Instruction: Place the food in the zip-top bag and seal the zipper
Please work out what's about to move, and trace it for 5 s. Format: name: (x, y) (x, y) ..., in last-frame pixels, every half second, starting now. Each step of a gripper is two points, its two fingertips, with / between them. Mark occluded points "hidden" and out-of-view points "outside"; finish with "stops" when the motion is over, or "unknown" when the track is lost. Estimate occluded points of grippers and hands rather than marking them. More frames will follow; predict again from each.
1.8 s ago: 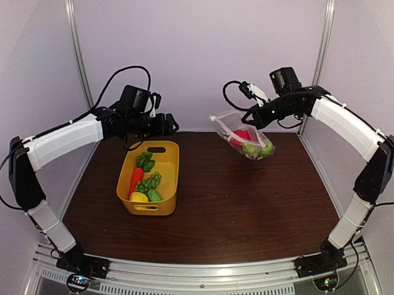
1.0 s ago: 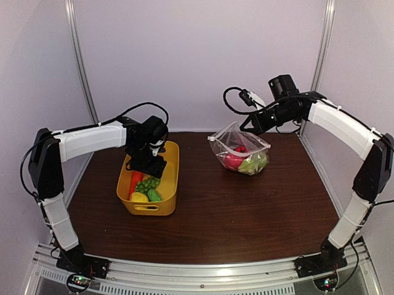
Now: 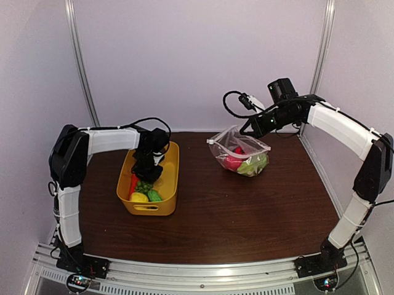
green grape bunch: (147, 184) (149, 159) (177, 132) (222, 147) (231, 145) (231, 141) (230, 148) (233, 164) (240, 162) (249, 160) (249, 160)
robot's left gripper: (147, 182)/(151, 184) (151, 161)/(153, 161) (173, 117)/(174, 117) (224, 136)/(225, 136) (234, 140)/(235, 140) (229, 129)/(230, 128) (225, 135)/(228, 130) (225, 129)/(231, 120) (188, 128)/(203, 125) (150, 172)/(167, 176) (147, 188)/(168, 195)
robot's right gripper: (242, 132)/(242, 132) (242, 131)/(243, 131) (243, 130)/(243, 130) (244, 122)/(244, 122) (241, 120)/(241, 120) (232, 126)/(233, 126) (229, 124)/(229, 124) (238, 121)/(238, 121) (261, 108)/(261, 108) (245, 123)/(246, 123) (245, 124)/(245, 124)

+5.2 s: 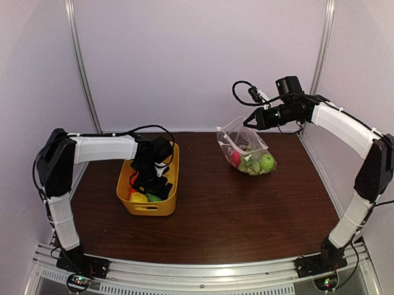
clear zip-top bag: (246, 149) (246, 150) (246, 150) (246, 150) (246, 150) (246, 150) (247, 149) (244, 150) (240, 153) (238, 155) (236, 157)
green grape bunch: (249, 160) (249, 160) (249, 160) (249, 160) (250, 160) (250, 160) (249, 161) (244, 164) (238, 163) stops
green bumpy cucumber: (155, 197) (155, 197) (155, 197) (157, 197) (157, 183) (175, 155) (222, 140) (243, 143) (240, 144) (236, 147) (234, 153)
robot's left gripper: (146, 194)/(166, 200) (153, 190)/(163, 193) (151, 186)/(162, 189) (151, 196)/(163, 196) (157, 188)/(166, 189) (164, 144)/(173, 144) (231, 126)/(237, 123) (243, 145)/(248, 139) (239, 144)/(241, 136) (233, 138)/(240, 127) (229, 133)/(240, 121)
robot's right gripper: (245, 124)/(245, 124) (245, 125)/(245, 125) (245, 126)/(245, 126) (246, 127)/(246, 127) (246, 126)/(246, 126) (246, 126)/(246, 126) (246, 121)/(246, 121) (244, 119)/(244, 119) (239, 125)/(239, 125) (237, 125)/(237, 125) (242, 121)/(242, 121)

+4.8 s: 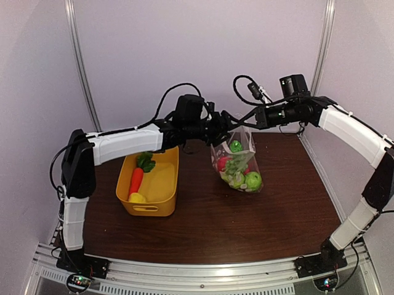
clear zip-top bag: (236, 157) (239, 152) (247, 140) (242, 146) (245, 144) (245, 146) (244, 147) (242, 148) (238, 150) (236, 154) (235, 157)
green grape bunch: (236, 165) (239, 161) (247, 152) (239, 160) (245, 157) (244, 160) (242, 161) (240, 162) (236, 162) (234, 162) (232, 164)
green bumpy cucumber: (236, 149) (236, 152) (244, 142) (237, 149) (242, 148) (240, 150) (239, 151) (237, 153) (233, 154) (231, 154) (229, 155)
yellow lemon: (137, 200) (137, 200) (137, 200) (137, 200) hidden (151, 181) (174, 163) (219, 145) (237, 138) (236, 142) (238, 150)
robot's left gripper: (230, 136)/(241, 124) (221, 125)/(239, 117) (143, 153)/(162, 154) (130, 194)/(149, 198) (131, 204)/(147, 209) (142, 186)/(159, 190) (164, 155)/(182, 158) (215, 138)/(228, 137) (232, 139)/(245, 134) (229, 143)/(243, 138) (224, 142)/(245, 136)
robot's right gripper: (241, 122)/(241, 122) (246, 118)/(246, 118) (256, 110)/(256, 110) (255, 112)/(255, 112) (255, 113)/(255, 113) (254, 115)/(254, 115) (253, 116)/(253, 116) (249, 117)/(249, 117) (244, 117)/(244, 117) (239, 119)/(239, 119) (238, 120)/(238, 120)

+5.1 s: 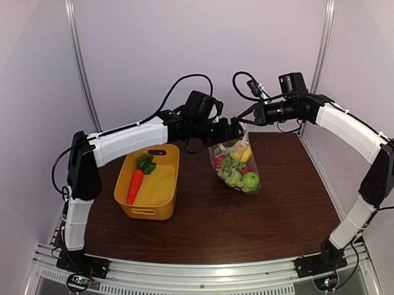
green grape bunch: (231, 164) (235, 166) (239, 167) (239, 167) (239, 167) (239, 168) (239, 168) (239, 168) (239, 168) (235, 170) (232, 175)
yellow lemon: (241, 152) (243, 151) (246, 150) (246, 150) (246, 151) (245, 151) (245, 152) (245, 152) (245, 152) (242, 154) (241, 160)
orange carrot with green leaves: (138, 178) (138, 178) (138, 178) (138, 178) (138, 178) (139, 177) (148, 170) (184, 127) (221, 112) (231, 120) (232, 123)
robot's left gripper: (224, 140)/(245, 133) (191, 107)/(216, 106) (152, 154)/(168, 157) (139, 164)/(153, 167) (135, 165)/(148, 169) (133, 178)/(145, 181) (141, 170)/(150, 173) (186, 126)/(195, 127) (221, 104)/(228, 105) (231, 113)/(240, 119) (228, 113)/(237, 117)
robot's right gripper: (238, 119)/(238, 119) (255, 106)/(255, 106) (242, 121)/(242, 121) (242, 121)/(243, 121) (242, 121)/(242, 121) (242, 123)/(242, 123) (243, 124)/(243, 124) (243, 124)/(243, 124) (242, 123)/(242, 123) (242, 121)/(242, 121) (242, 120)/(242, 120)

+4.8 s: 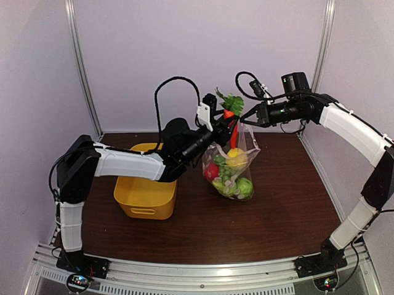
clear zip-top bag: (231, 160) (243, 165) (238, 155) (243, 156) (235, 154) (238, 154) (237, 155) (237, 156) (238, 156) (240, 156) (242, 156)
green grape bunch: (228, 174) (242, 178) (234, 171) (239, 171) (231, 170) (236, 169) (234, 171) (234, 171) (235, 171) (236, 171) (239, 171)
green bumpy cucumber: (222, 160) (238, 165) (230, 160) (236, 158) (225, 154) (232, 155) (232, 155) (232, 155) (233, 155) stops
yellow lemon: (236, 159) (251, 163) (241, 156) (248, 153) (239, 150) (245, 149) (246, 153) (246, 154) (247, 154) stops
orange carrot with green leaves: (231, 120) (233, 127) (240, 140) (239, 143) (236, 142) (236, 141) (236, 142) stops
robot's left gripper: (228, 111)/(238, 116) (233, 122)/(241, 125) (241, 135)/(247, 136) (236, 142)/(253, 142) (219, 111)/(238, 110) (228, 140)/(229, 140) (229, 147)/(230, 147) (229, 148)/(229, 147) (217, 143)/(228, 139) (222, 154)/(231, 151) (230, 151)/(231, 151)

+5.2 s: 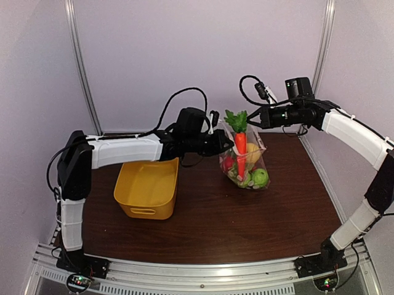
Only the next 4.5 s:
clear zip-top bag: (244, 155) (228, 138) (237, 135) (233, 129) (226, 136) (227, 141) (230, 140) (235, 146) (239, 151) (241, 152)
green grape bunch: (240, 170) (222, 152) (234, 152) (227, 146) (223, 150) (225, 155) (225, 156) (231, 166) (236, 169) (238, 170)
green bumpy cucumber: (237, 155) (217, 135) (223, 136) (222, 129) (215, 133) (214, 139) (217, 140) (227, 149) (232, 153) (233, 154)
yellow lemon: (251, 153) (236, 141) (239, 136) (236, 130) (229, 133) (227, 139) (227, 139) (236, 145) (240, 148) (241, 149)
orange carrot with green leaves: (239, 143) (232, 129) (237, 129) (232, 126) (229, 125) (231, 130) (233, 136) (235, 149) (238, 158) (239, 161)
robot's left gripper: (233, 144)/(233, 144) (221, 112)/(221, 112) (233, 118)/(233, 118) (224, 114)/(224, 114) (230, 108)/(230, 108) (234, 125)/(234, 125) (226, 118)/(226, 118) (218, 136)/(219, 136) (217, 136)/(225, 137) (230, 144)/(243, 148)
robot's right gripper: (247, 120)/(247, 120) (257, 107)/(257, 107) (244, 98)/(244, 98) (245, 100)/(246, 100) (243, 97)/(243, 97) (239, 105)/(240, 105) (238, 114)/(238, 114) (248, 112)/(248, 112) (242, 119)/(242, 119) (240, 120)/(240, 120)

